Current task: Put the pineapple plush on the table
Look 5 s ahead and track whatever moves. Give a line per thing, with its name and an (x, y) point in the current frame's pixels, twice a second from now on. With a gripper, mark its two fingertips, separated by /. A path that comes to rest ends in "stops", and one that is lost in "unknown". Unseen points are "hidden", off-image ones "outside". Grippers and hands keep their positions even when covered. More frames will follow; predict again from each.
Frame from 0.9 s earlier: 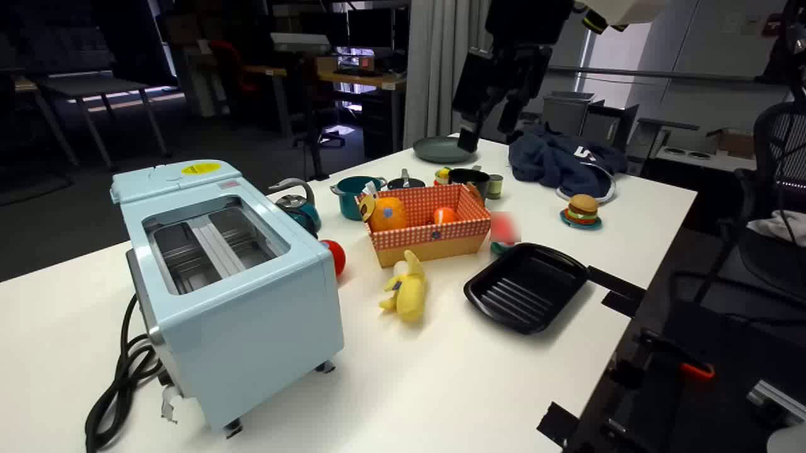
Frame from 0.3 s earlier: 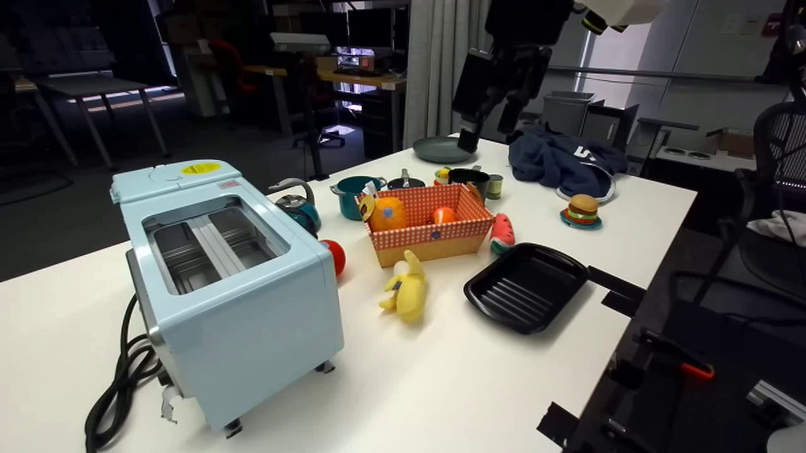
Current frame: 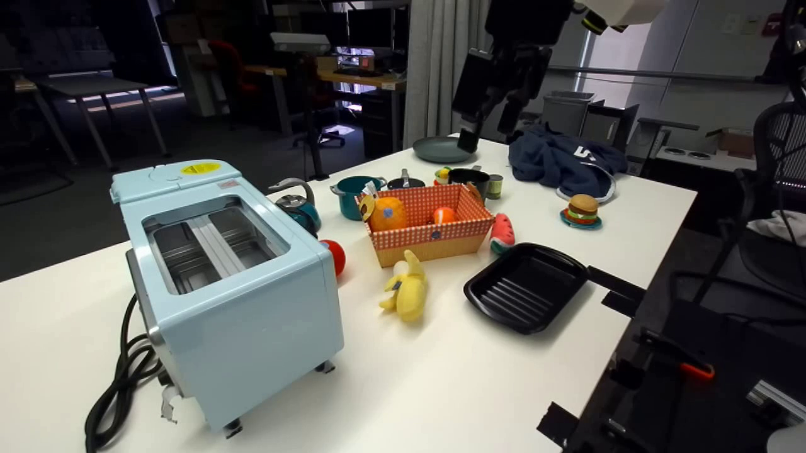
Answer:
pineapple plush: (385, 215) (385, 215) (385, 215) (384, 216) (382, 216) (380, 217) (379, 217) (373, 209) (364, 180) (389, 141) (449, 143)
red checkered basket: (428, 225) (428, 225) (428, 225) (423, 225) (417, 225) (413, 225) stops
black robot gripper: (467, 148)/(505, 131) (447, 144)/(491, 130) (423, 172)/(463, 157) (408, 189)/(446, 173) (393, 207)/(428, 188) (381, 220)/(412, 201) (384, 219)/(402, 206) (382, 206)/(390, 197) (372, 169)/(379, 161) (399, 131)/(405, 125) (457, 135)/(464, 129)

